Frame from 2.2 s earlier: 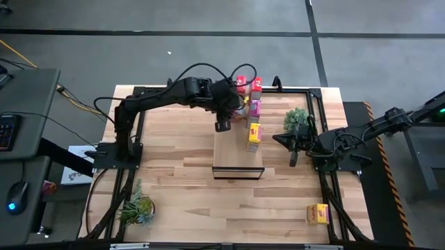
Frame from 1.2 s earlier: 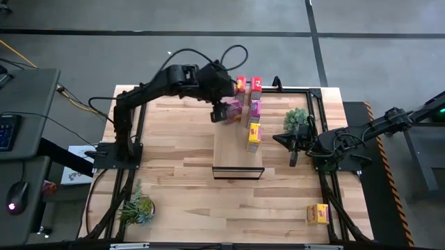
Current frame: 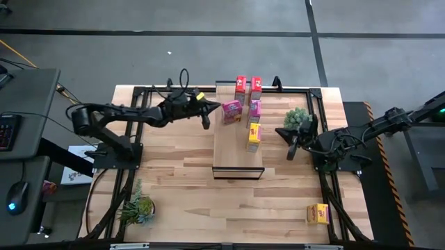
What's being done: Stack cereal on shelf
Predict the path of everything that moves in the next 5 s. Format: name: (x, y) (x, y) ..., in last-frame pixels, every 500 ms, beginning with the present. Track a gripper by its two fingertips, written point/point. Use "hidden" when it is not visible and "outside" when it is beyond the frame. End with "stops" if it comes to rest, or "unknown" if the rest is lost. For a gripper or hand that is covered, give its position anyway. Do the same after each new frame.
robot's left gripper: (220, 104)/(220, 104) (225, 113)/(225, 113) (228, 121)/(228, 121) (228, 128)/(228, 128) (200, 131)/(200, 131) (191, 125)/(191, 125) stops
robot's right gripper: (275, 130)/(275, 130) (279, 122)/(279, 122) (280, 120)/(280, 120) (279, 121)/(279, 121) (278, 124)/(278, 124) (278, 129)/(282, 120) (300, 190)/(317, 184) (307, 215)/(326, 211) (310, 213)/(329, 212) (313, 215)/(331, 213) (308, 218)/(326, 215)

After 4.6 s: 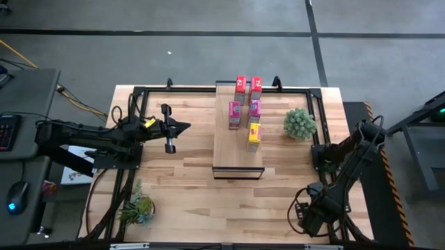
yellow cereal box: hidden hidden hidden hidden (259, 220) (238, 174) (228, 151) (229, 148) (232, 148) (233, 149) hidden
robot's right gripper: (313, 214)/(331, 212) (307, 217)/(324, 214) (308, 214)/(324, 212) (311, 215)/(319, 214) (275, 225)/(279, 224) (236, 182)/(238, 177) (231, 152)/(236, 148) (230, 153)/(235, 149) (236, 154)/(241, 150) (237, 153)/(243, 150) (237, 150)/(243, 147)

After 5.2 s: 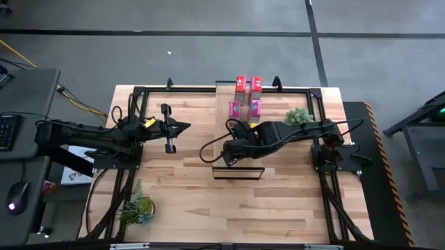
robot's left gripper: (191, 125)/(191, 125) (191, 125)/(191, 125) (191, 125)/(191, 125) (191, 125)/(191, 125) (191, 124)/(191, 125) (194, 131)/(194, 131) (202, 143)/(202, 143) (211, 146)/(211, 146) (219, 147)/(219, 147) (225, 142)/(225, 142) (229, 142)/(229, 142)
robot's right gripper: (236, 149)/(242, 147) (233, 150)/(245, 143) (228, 147)/(241, 139) (229, 145)/(241, 137) (236, 154)/(244, 145) (252, 167)/(252, 167) (246, 159)/(246, 159) (239, 151)/(239, 151) (239, 157)/(239, 157) (252, 155)/(252, 155) (257, 149)/(257, 149)

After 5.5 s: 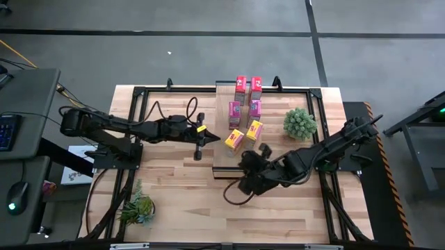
robot's right gripper: (240, 164)/(240, 164) (229, 154)/(229, 154) (232, 148)/(232, 148) (235, 145)/(235, 145) (237, 152)/(237, 152) (250, 149)/(250, 149) (253, 148)/(253, 148) (267, 142)/(267, 142) (273, 134)/(273, 134) (268, 143)/(268, 143) (262, 130)/(262, 130)

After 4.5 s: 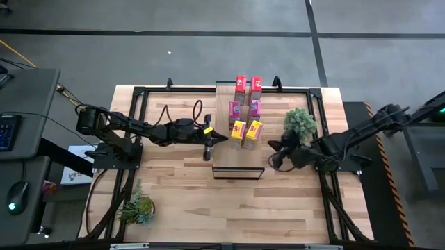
robot's left gripper: (228, 139)/(228, 139) (229, 139)/(229, 139) (231, 139)/(231, 139) (230, 140)/(230, 140) (230, 134)/(230, 134) (229, 133)/(229, 133) (212, 131)/(212, 131) (189, 142)/(189, 142) (181, 145)/(181, 145) (177, 146)/(177, 146) (176, 146)/(176, 146)
robot's right gripper: (268, 143)/(268, 143) (262, 130)/(262, 130) (260, 125)/(260, 125) (262, 120)/(262, 120) (261, 131)/(261, 131) (259, 126)/(259, 126) (267, 121)/(267, 121) (269, 122)/(269, 122) stops

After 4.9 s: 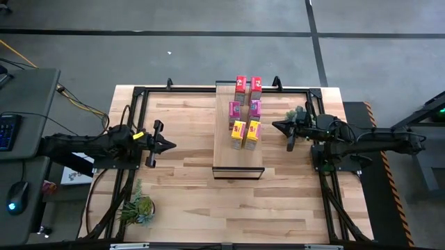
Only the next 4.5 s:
robot's right gripper: (272, 123)/(272, 123) (273, 123)/(273, 123) (274, 134)/(274, 134) (275, 137)/(275, 137) stops

